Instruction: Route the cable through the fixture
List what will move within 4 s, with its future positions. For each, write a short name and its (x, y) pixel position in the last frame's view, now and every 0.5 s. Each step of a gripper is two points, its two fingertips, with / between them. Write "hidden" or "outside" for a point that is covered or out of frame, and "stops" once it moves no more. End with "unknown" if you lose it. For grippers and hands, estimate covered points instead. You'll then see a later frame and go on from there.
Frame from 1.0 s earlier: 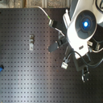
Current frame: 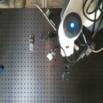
white cable: (68, 33) (67, 32) (65, 33) (64, 35) stops
robot's right gripper: (63, 37)/(63, 36) (62, 37)/(62, 36) (57, 36)/(58, 35) (55, 37)/(56, 36) stops

